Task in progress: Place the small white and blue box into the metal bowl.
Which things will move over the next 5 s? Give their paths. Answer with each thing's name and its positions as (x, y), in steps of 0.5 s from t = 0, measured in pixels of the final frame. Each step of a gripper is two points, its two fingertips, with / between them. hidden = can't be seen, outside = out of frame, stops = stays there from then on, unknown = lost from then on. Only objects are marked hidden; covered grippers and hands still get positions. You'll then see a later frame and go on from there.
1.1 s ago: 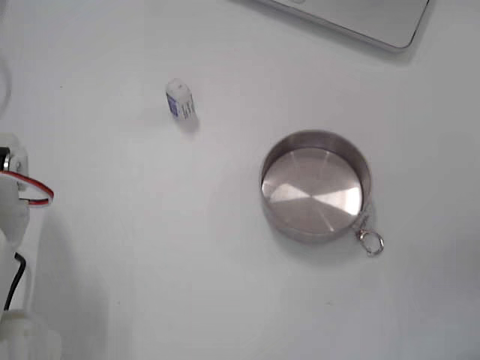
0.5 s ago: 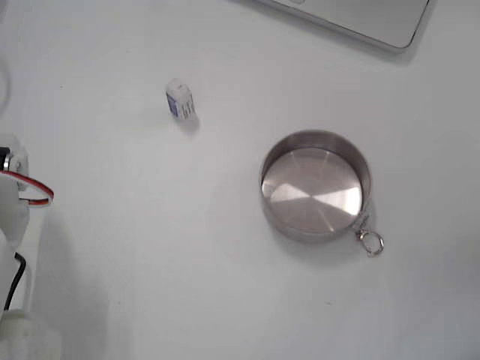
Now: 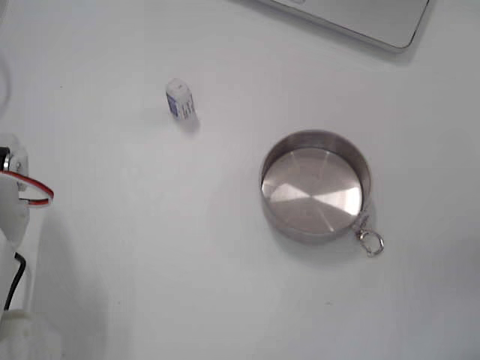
white robot gripper: outside outside outside (53, 112)/(59, 112) (133, 36)/(139, 36) (142, 90)/(148, 93) (148, 125)/(166, 130) (154, 121)/(186, 129) (161, 100)/(202, 111) (164, 89)/(208, 100) (168, 84)/(207, 94)

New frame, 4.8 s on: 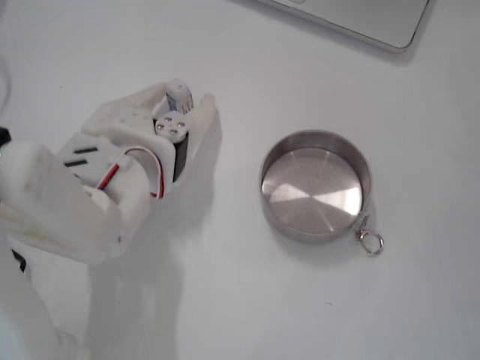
small white and blue box: (180, 99) (179, 101) (174, 105) (201, 101) (255, 117) (290, 151) (310, 181) (290, 188) (282, 191) stops
white robot gripper: (165, 84)/(210, 95) (173, 83)/(202, 93) (175, 84)/(194, 92) (207, 78)/(224, 86) (266, 93)/(282, 105) (304, 117)/(321, 133) (309, 129)/(327, 146) (208, 88)/(217, 94) (69, 62)/(75, 63) outside outside

